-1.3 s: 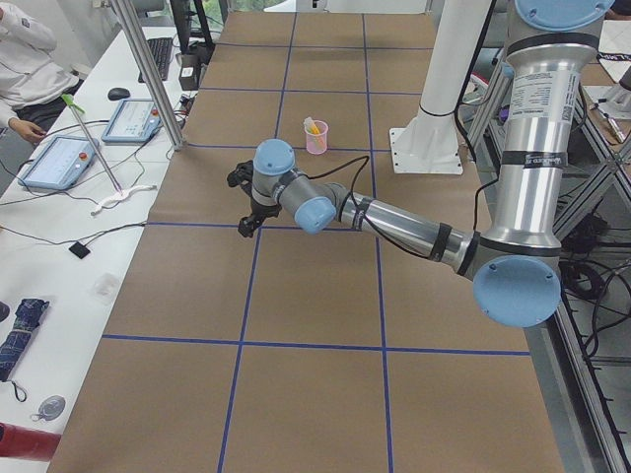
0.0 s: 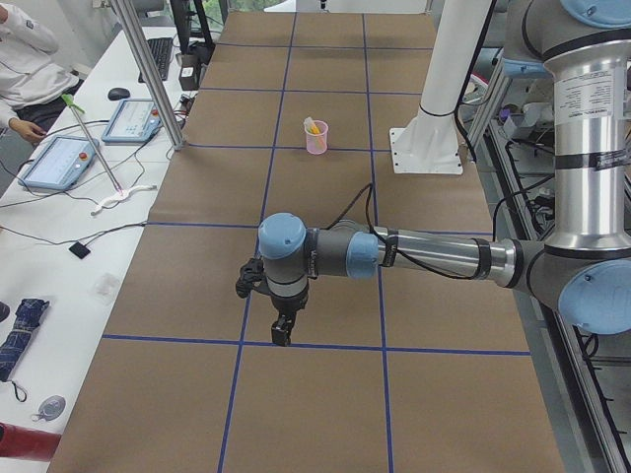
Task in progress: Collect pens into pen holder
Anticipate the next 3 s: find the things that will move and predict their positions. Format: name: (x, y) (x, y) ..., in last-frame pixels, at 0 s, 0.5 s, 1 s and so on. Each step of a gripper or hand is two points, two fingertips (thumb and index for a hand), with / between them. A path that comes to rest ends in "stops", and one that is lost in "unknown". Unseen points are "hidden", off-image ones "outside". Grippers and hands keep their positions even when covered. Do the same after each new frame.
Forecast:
human hand on the left: (42, 130)/(45, 138) (42, 125)/(45, 131) (41, 120)/(45, 125) (43, 121)/(46, 128) (46, 124)/(47, 132) (48, 126)/(47, 137) outside
robot's left gripper: (285, 341)/(299, 309) (301, 351)/(312, 317) (305, 350)/(314, 314) (313, 355)/(321, 319) (322, 359)/(329, 322) stops

